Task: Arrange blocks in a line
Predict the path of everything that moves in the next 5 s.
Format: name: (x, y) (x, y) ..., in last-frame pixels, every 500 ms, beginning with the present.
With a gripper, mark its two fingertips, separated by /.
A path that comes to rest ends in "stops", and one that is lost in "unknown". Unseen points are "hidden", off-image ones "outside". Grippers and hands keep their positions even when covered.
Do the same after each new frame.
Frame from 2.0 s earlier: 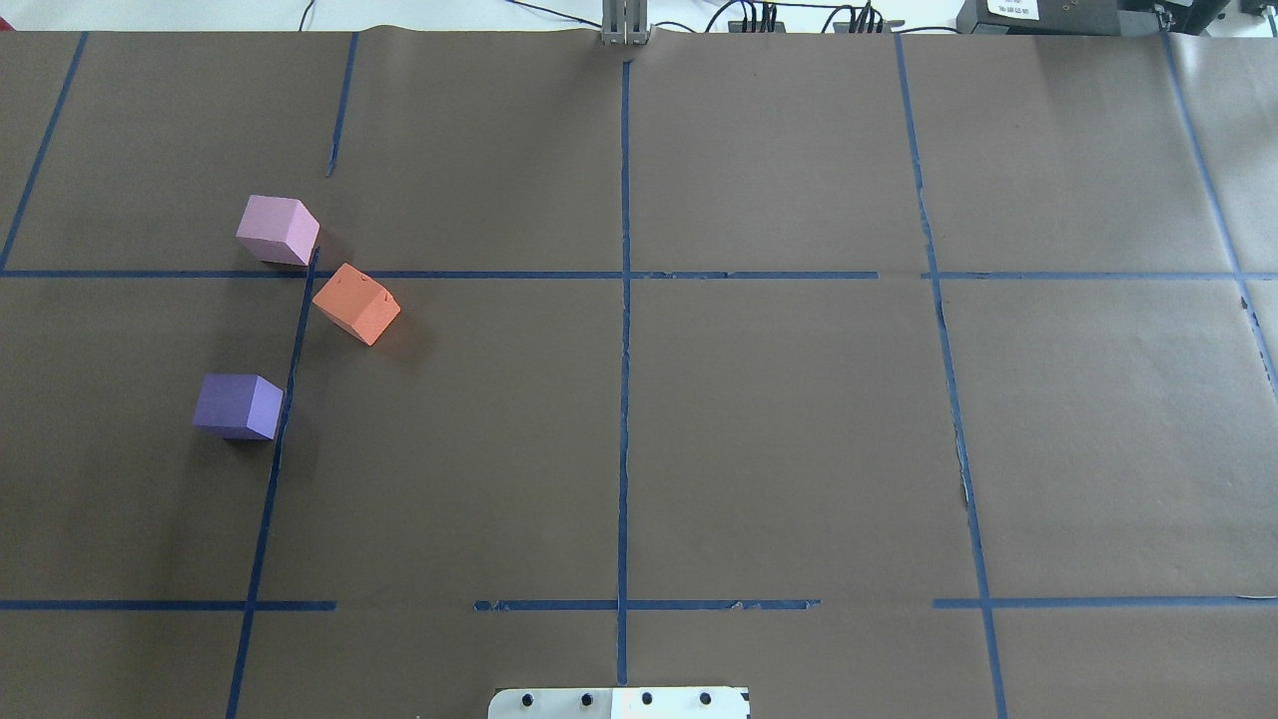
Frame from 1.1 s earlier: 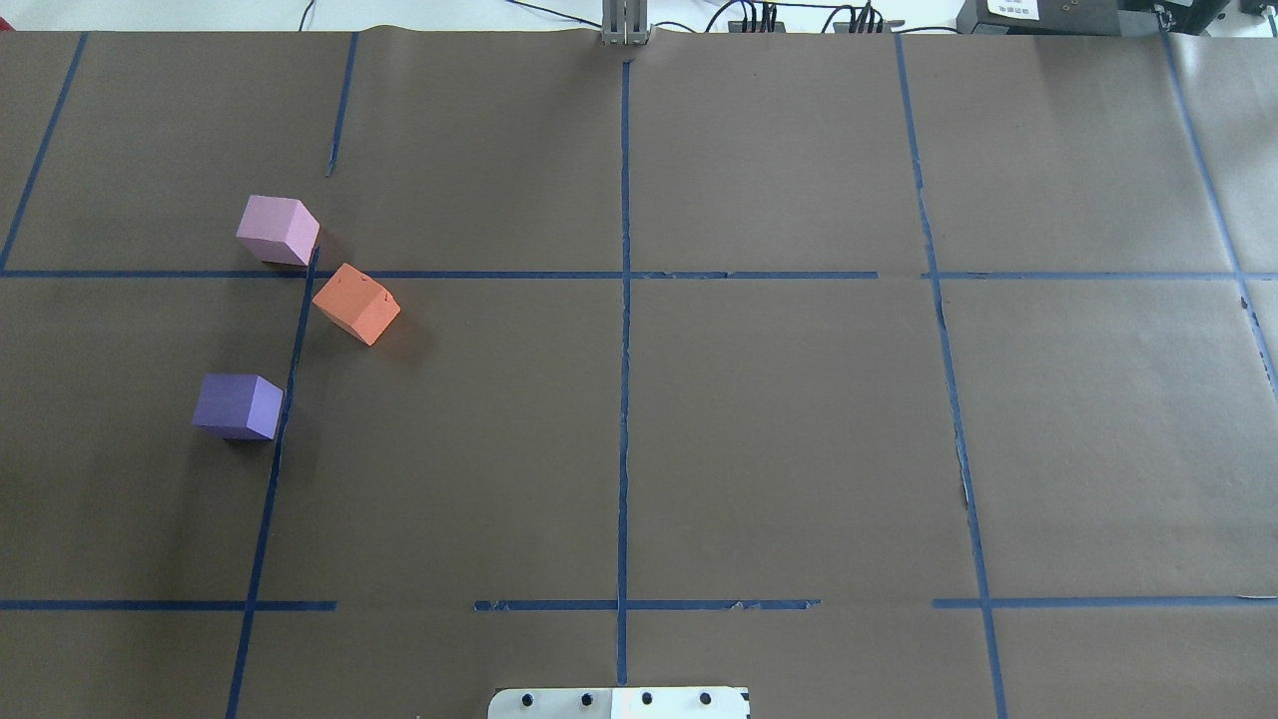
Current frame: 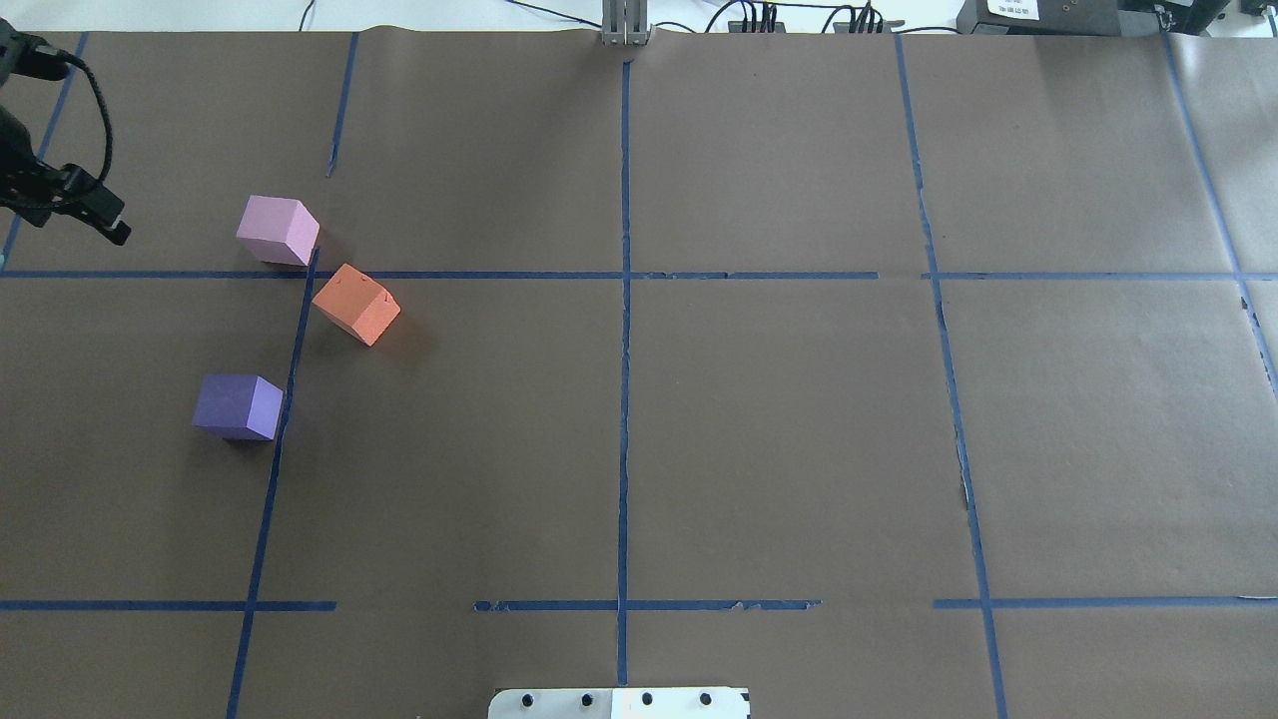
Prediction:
robot's left gripper: (44, 219)/(118, 237) (155, 223)/(226, 246) (253, 244)/(316, 274) (288, 262)/(346, 297) (311, 282)/(366, 317) (316, 287)/(370, 323) (314, 288)/(368, 324) (314, 288)/(368, 324) (320, 287)/(373, 322) (326, 287)/(376, 320) (341, 289)/(377, 314)

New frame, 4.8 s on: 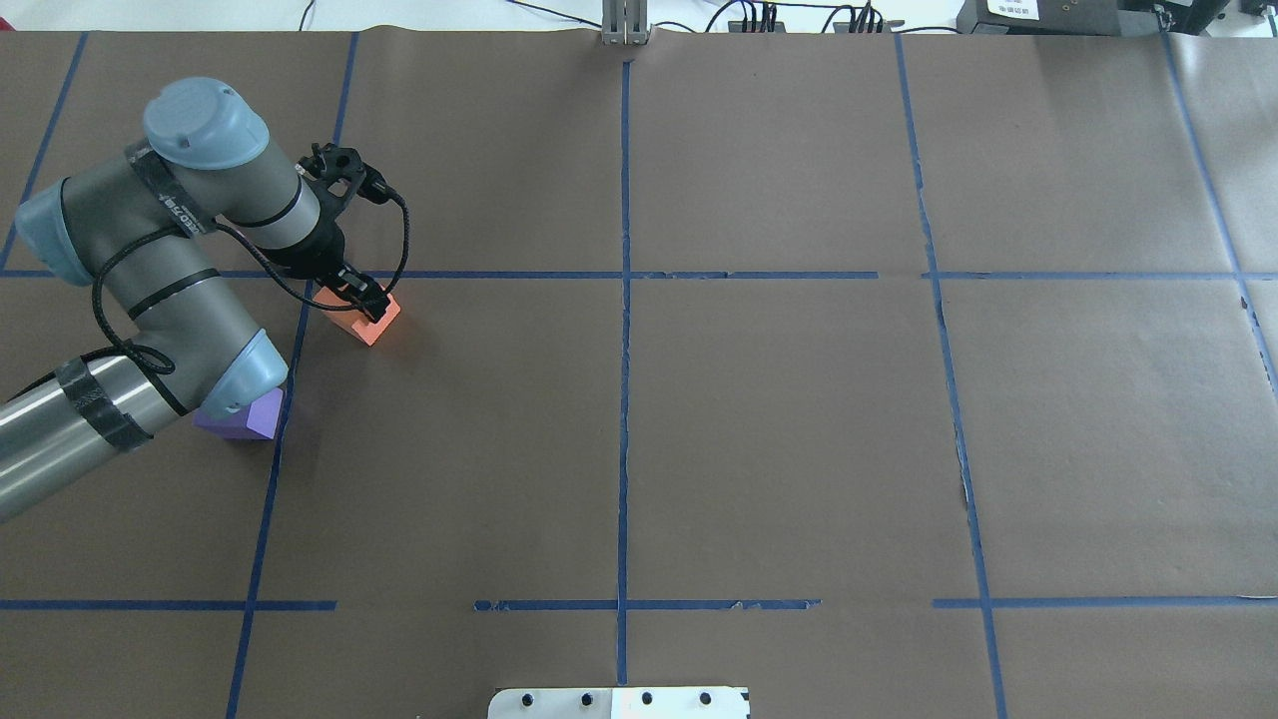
orange block: (355, 304) (332, 282) (233, 234) (212, 282) (222, 292) (231, 295) (240, 301) (248, 307) (253, 313) stops
robot's left gripper: (334, 287)/(378, 317) (318, 259)/(354, 282) (214, 220)/(254, 238) (190, 274)/(229, 284) (203, 282)/(242, 287) (211, 286)/(250, 290) (228, 299)/(266, 301) (232, 303)/(271, 305) (233, 307)/(271, 309) (231, 308)/(275, 310) (221, 305)/(280, 309)

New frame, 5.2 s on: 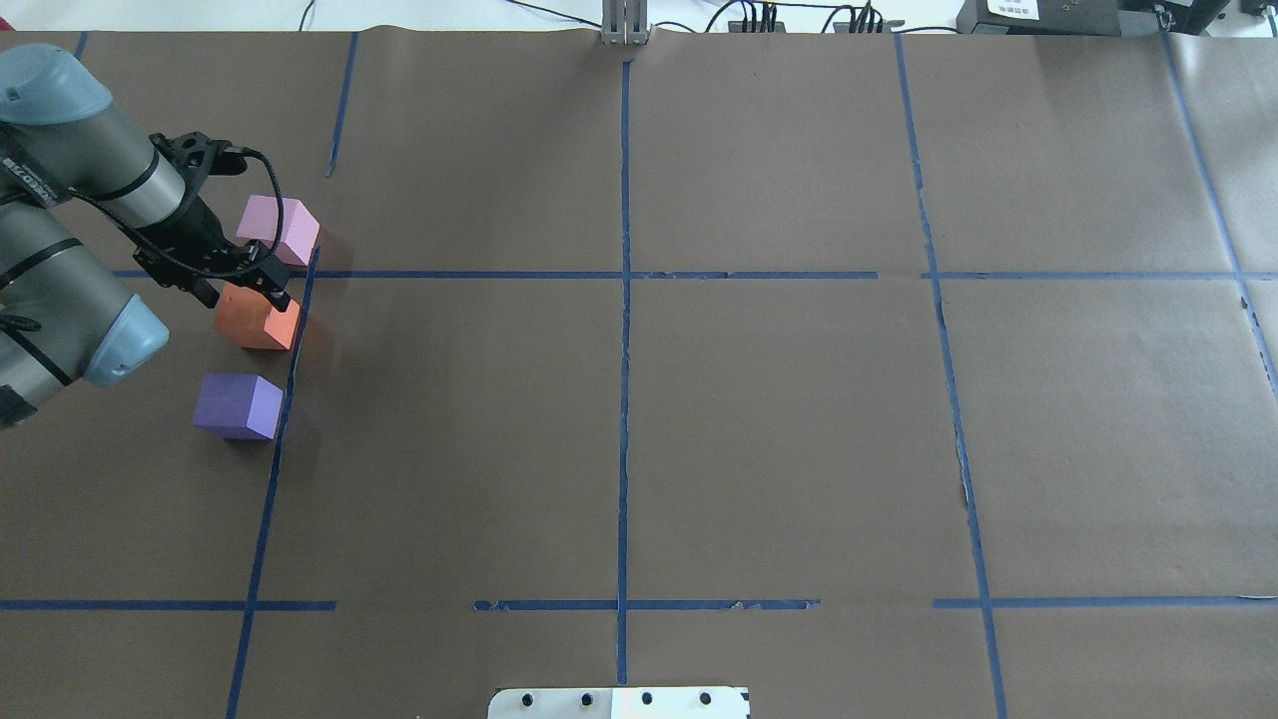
robot's left gripper: (218, 302)/(283, 306) (202, 277)/(271, 281) (77, 235)/(156, 233) outside outside outside outside stops

